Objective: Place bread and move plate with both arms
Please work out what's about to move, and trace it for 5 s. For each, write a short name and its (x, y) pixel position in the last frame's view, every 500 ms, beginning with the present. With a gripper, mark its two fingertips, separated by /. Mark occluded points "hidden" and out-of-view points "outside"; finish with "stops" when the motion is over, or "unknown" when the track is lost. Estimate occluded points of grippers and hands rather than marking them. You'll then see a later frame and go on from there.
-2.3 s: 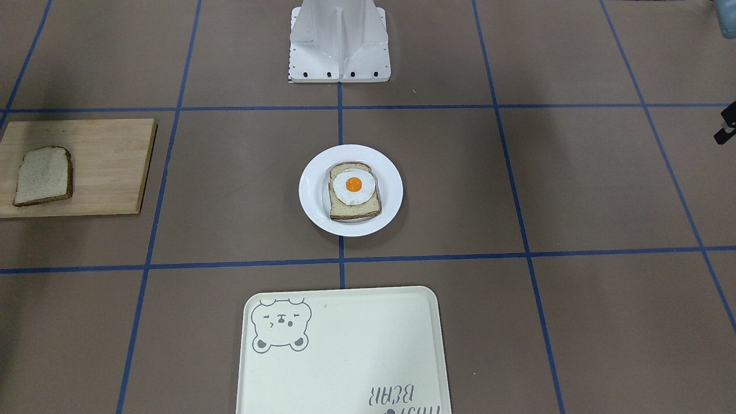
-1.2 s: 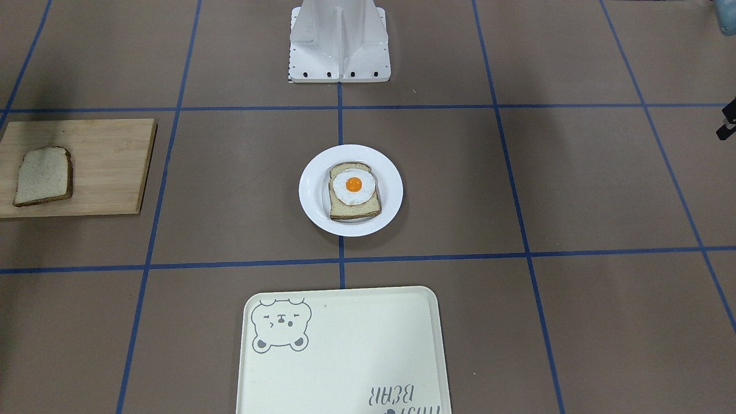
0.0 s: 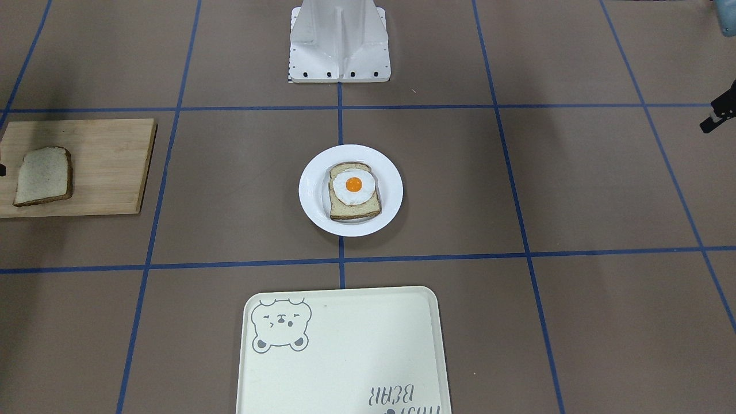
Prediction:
plain bread slice: (44, 176) (44, 176) (44, 176) (44, 176) (43, 176) (41, 176) (40, 176) (43, 176) (49, 175) (68, 175) (147, 173)
robot's right gripper: (4, 172)/outside (27, 185)/outside (34, 190)/outside (31, 189)/outside (32, 188)/(0, 197) (33, 187)/(4, 196) (29, 190)/(12, 195) (30, 188)/(25, 189) (24, 187)/(22, 187) (30, 182)/(29, 182) (68, 190)/(67, 190)

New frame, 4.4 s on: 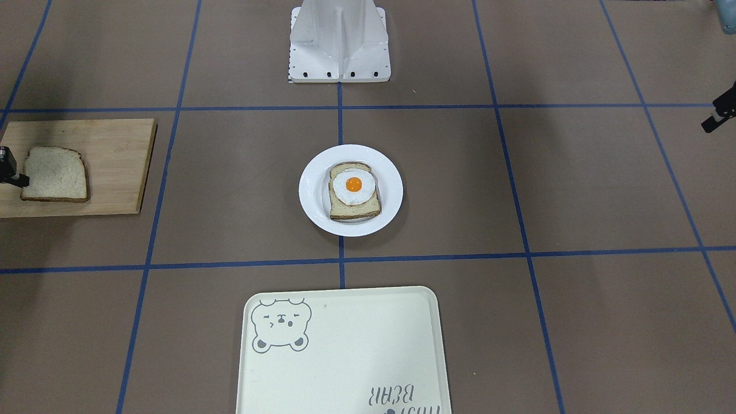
plain bread slice: (54, 175) (134, 174) (213, 172) (282, 171) (318, 169) (353, 167) (357, 172) (360, 177) (359, 182) stops
robot's right gripper: (28, 183)/(26, 183) (58, 188)/(57, 188) (159, 189)/(158, 189) (283, 175)/(282, 175) (334, 170)/(333, 170) (338, 170)/(337, 171) (342, 173)/(341, 173) (343, 179)/(342, 179) (342, 185)/(341, 185) (338, 188)/(337, 188) (333, 189)/(331, 189)

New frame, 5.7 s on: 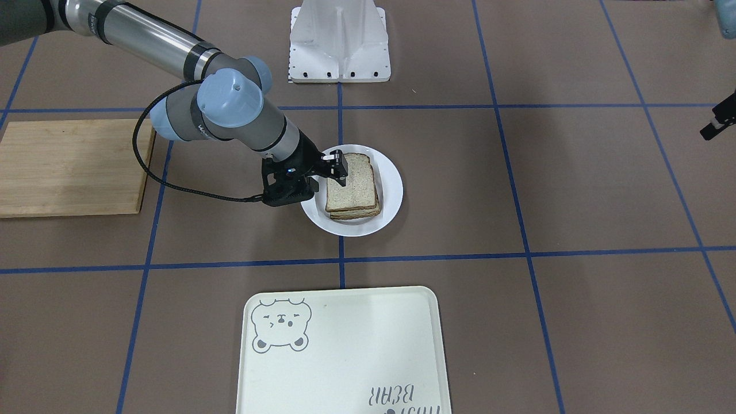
robot's left gripper: outside/(704, 137) (647, 156)/(617, 154) (528, 168)/(499, 168) (447, 174)/(419, 175) (422, 183)/(401, 183) (415, 180)/(399, 177) (409, 177)/(398, 173) (401, 174)/(392, 171) (391, 174)/(383, 171) (386, 174)/(379, 171) (383, 174)/(380, 173)
robot's right gripper: (342, 187)/(319, 191) (298, 202)/(260, 206) (226, 212)/(184, 216) (140, 208)/(94, 213) (120, 206)/(74, 209) stops

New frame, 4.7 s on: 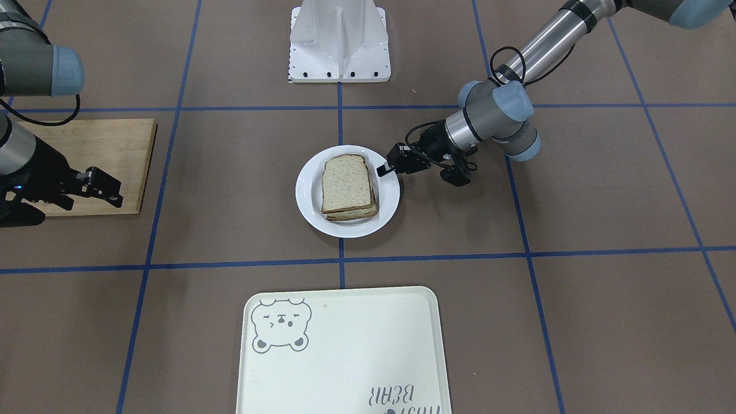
plain bread slice: (346, 184) (343, 183) (338, 188) (328, 204) (315, 231) (307, 274) (322, 311) (337, 348) (336, 356) stops
white round plate: (347, 191) (346, 190) (342, 195) (333, 209) (322, 235) (316, 275) (331, 310) (346, 345) (345, 352) stops
bread slice with fried egg: (351, 192) (349, 191) (344, 196) (336, 210) (325, 236) (319, 276) (333, 311) (347, 345) (347, 353) stops
robot's left gripper: (385, 175)/(379, 172) (382, 173)/(381, 172) (380, 172)/(379, 172) (370, 180)/(369, 179) (352, 199)/(351, 199) (348, 236)/(347, 236) (360, 282)/(360, 283) (357, 296)/(356, 297) (352, 299)/(351, 300) (351, 299)/(349, 305) (380, 271)/(370, 286)
robot's right gripper: (119, 203)/(73, 206) (118, 204)/(72, 206) (118, 203)/(72, 205) (114, 202)/(68, 204) (104, 198)/(58, 200) (91, 189)/(46, 189) (82, 187)/(36, 187) stops

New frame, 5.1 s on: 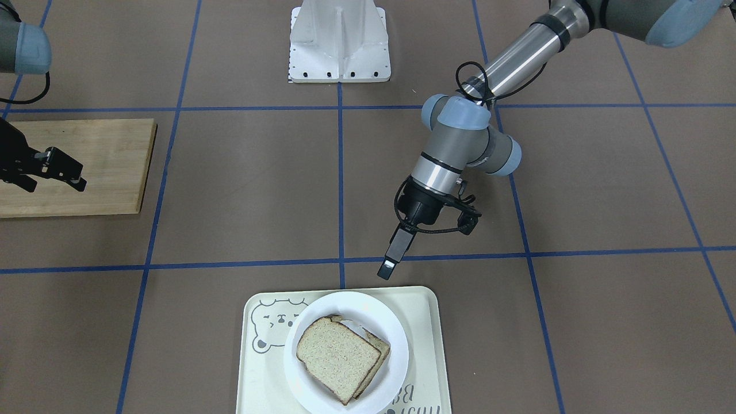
robot's left gripper: (390, 262)/(381, 276) (458, 231)/(443, 237) (577, 240)/(546, 241) (704, 236)/(655, 233) (728, 196)/(683, 190) (729, 171)/(686, 162) (730, 166)/(687, 158) (728, 164)/(685, 156) outside/(700, 155) stops
robot's right gripper: (82, 187)/(36, 187) (81, 186)/(35, 187) (71, 190)/(24, 190) (39, 196)/outside outside outside outside outside outside stops

